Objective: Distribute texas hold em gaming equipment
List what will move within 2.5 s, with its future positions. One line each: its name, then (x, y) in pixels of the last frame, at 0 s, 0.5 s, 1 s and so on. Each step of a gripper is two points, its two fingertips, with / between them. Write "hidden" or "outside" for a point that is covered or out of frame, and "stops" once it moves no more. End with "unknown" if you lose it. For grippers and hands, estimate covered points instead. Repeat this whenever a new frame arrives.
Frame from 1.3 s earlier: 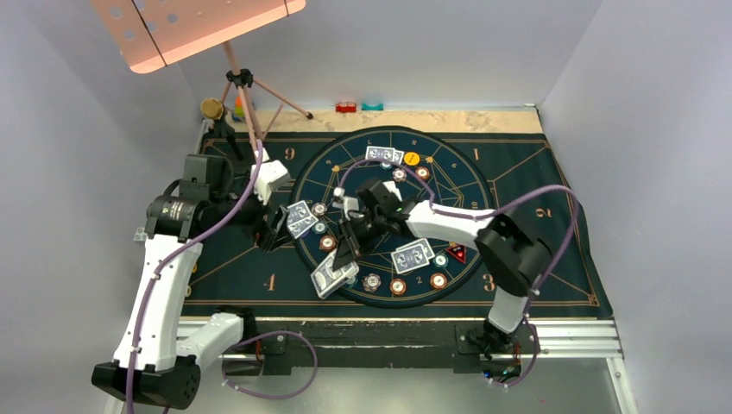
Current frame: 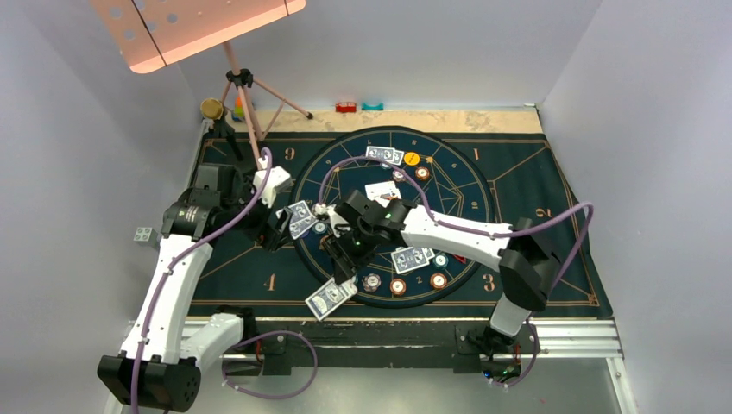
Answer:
left gripper: (276, 250)/(292, 214) (275, 235)/(287, 205) (266, 221)/(271, 192) (268, 221)/(273, 195) (271, 226)/(276, 201) (271, 229)/(277, 204)
right gripper: (340, 284)/(326, 245) (411, 201)/(416, 168) (456, 174)/(507, 170) (470, 179)/(526, 193) (478, 186)/(535, 201) (477, 194)/(535, 209)

